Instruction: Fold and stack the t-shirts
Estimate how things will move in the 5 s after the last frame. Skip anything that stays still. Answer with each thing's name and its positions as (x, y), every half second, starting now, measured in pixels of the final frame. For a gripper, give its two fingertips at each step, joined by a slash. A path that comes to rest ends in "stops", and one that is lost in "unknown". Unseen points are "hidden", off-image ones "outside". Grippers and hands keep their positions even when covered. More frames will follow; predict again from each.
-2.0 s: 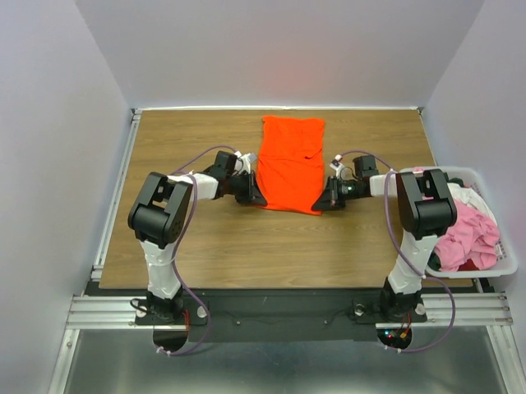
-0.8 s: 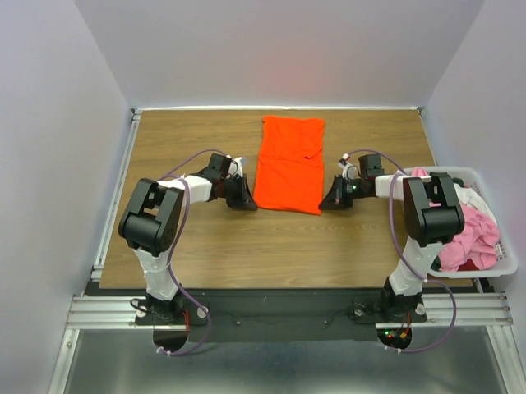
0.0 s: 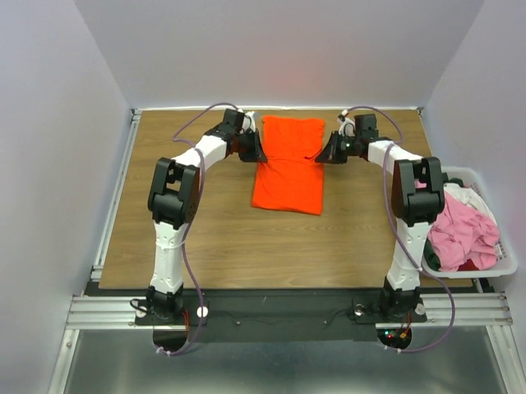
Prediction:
orange t-shirt: (290, 165) (290, 165) (290, 165) (290, 165) (290, 167) (287, 178) (284, 185) (283, 190) stops
robot's left gripper: (267, 161)/(267, 161) (261, 166)/(261, 166) (242, 168)/(255, 165) (244, 198)/(253, 197) (250, 202)/(254, 202) (252, 224)/(253, 224) (246, 233)/(256, 231) (250, 236)/(258, 234) (250, 236)/(258, 234) (247, 239)/(254, 237) (247, 239)/(254, 237)
robot's right gripper: (315, 160)/(315, 160) (316, 167)/(316, 167) (321, 164)/(326, 164) (314, 198)/(316, 197) (314, 205)/(316, 205) (320, 224)/(322, 224) (317, 219)/(329, 221) (316, 236)/(327, 238) (312, 237)/(322, 239) (312, 237)/(320, 239) (316, 234)/(324, 236)

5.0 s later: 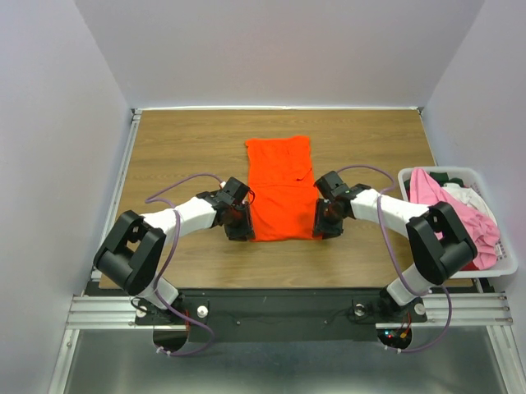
orange t-shirt: (283, 190) (283, 190) (283, 190) (283, 190) (283, 190) (283, 190) (283, 195) (282, 191) (279, 179) (278, 169) (279, 169)
robot's left gripper: (247, 239)/(254, 237) (247, 239)/(255, 237) (252, 243)/(260, 241) (252, 242)/(259, 240) (251, 239)/(259, 236) (255, 242)/(259, 241) (255, 241)/(255, 241) (254, 240)/(254, 240) (245, 175)/(245, 175) (244, 150)/(244, 150) (244, 154)/(246, 154)
robot's right gripper: (315, 234)/(324, 236) (319, 235)/(319, 235) (319, 235)/(319, 235) (319, 235)/(319, 235) (318, 235)/(318, 235) (318, 235)/(318, 235) (320, 236)/(320, 236) (326, 231)/(326, 231) (315, 170)/(315, 170) (314, 150)/(314, 150) (310, 152)/(310, 152)

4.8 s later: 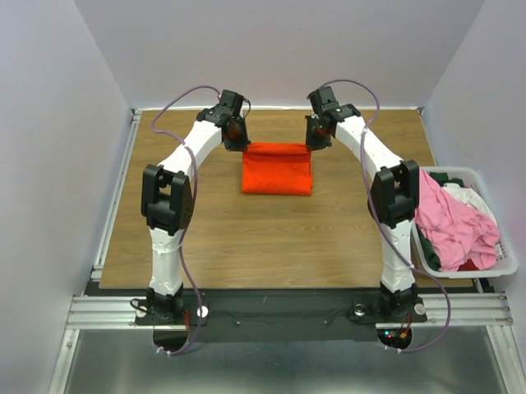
orange t-shirt: (277, 168) (281, 169) (284, 166) (285, 165) (288, 170) (292, 179) (293, 184) (293, 184) (293, 184) (293, 184) (292, 180)
robot's left gripper: (245, 150)/(245, 150) (240, 146)/(244, 146) (233, 152)/(248, 149) (238, 161)/(255, 157) (255, 180)/(268, 176) (264, 205)/(278, 199) (244, 164)/(263, 166) (248, 162)/(261, 167) (254, 166)/(257, 167) (256, 165)/(256, 165) (257, 153)/(257, 153)
robot's right gripper: (312, 149)/(312, 149) (316, 151)/(316, 151) (330, 154)/(340, 156) (317, 164)/(329, 168) (308, 174)/(320, 178) (309, 183)/(321, 186) (313, 156)/(324, 153) (312, 158)/(320, 153) (307, 153)/(312, 150) (309, 152)/(309, 152) (314, 145)/(314, 145)

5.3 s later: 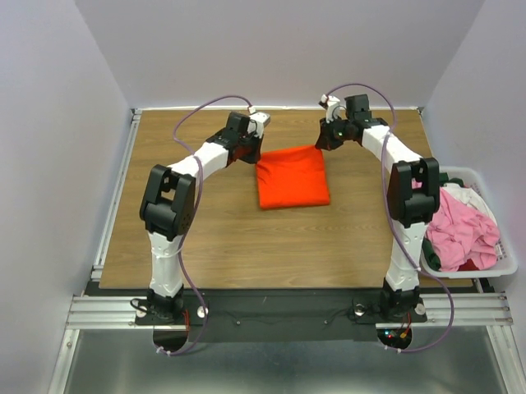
orange t-shirt: (292, 177) (290, 177) (290, 177) (290, 178) (289, 178) (288, 177) (287, 177) (285, 177) (285, 177) (285, 177) (281, 175)
robot's left gripper: (259, 158)/(259, 158) (253, 154)/(257, 155) (259, 134)/(262, 134) (270, 158)/(271, 158) (260, 162)/(262, 161) (265, 163)/(268, 163) (262, 204)/(263, 204) (250, 201)/(254, 199) (243, 187)/(258, 180) (251, 192)/(263, 189) (259, 191)/(260, 191)
robot's right gripper: (316, 146)/(316, 146) (313, 148)/(317, 146) (303, 131)/(314, 132) (295, 143)/(303, 146) (299, 149)/(306, 152) (309, 168)/(313, 170) (311, 196)/(313, 197) (315, 190)/(320, 192) (323, 181)/(334, 185) (323, 185)/(339, 190) (331, 176)/(350, 181)

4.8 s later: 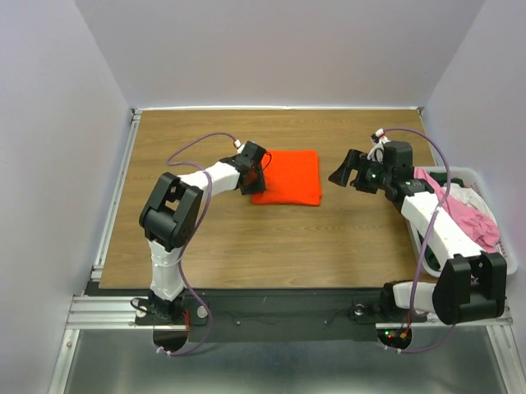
orange t-shirt: (285, 177) (273, 169) (181, 154) (157, 152) (151, 152) (151, 152) (151, 154) stops
robot's left gripper: (255, 193)/(262, 191) (241, 179)/(242, 179) (158, 172)/(159, 172) (131, 171)/(132, 171) (119, 163)/(133, 160) (166, 148)/(173, 146) (175, 163)/(181, 161) (169, 170)/(178, 168) (148, 143)/(175, 134) (96, 191)/(129, 176) (96, 212)/(128, 198)
robot's right gripper: (329, 177)/(348, 182) (332, 177)/(352, 181) (332, 176)/(352, 181) (332, 171)/(352, 175) (331, 171)/(351, 175) (334, 169)/(354, 173) (335, 171)/(355, 175) (335, 171)/(355, 175) (349, 158)/(373, 162) (390, 153)/(420, 159) (414, 172)/(448, 177)

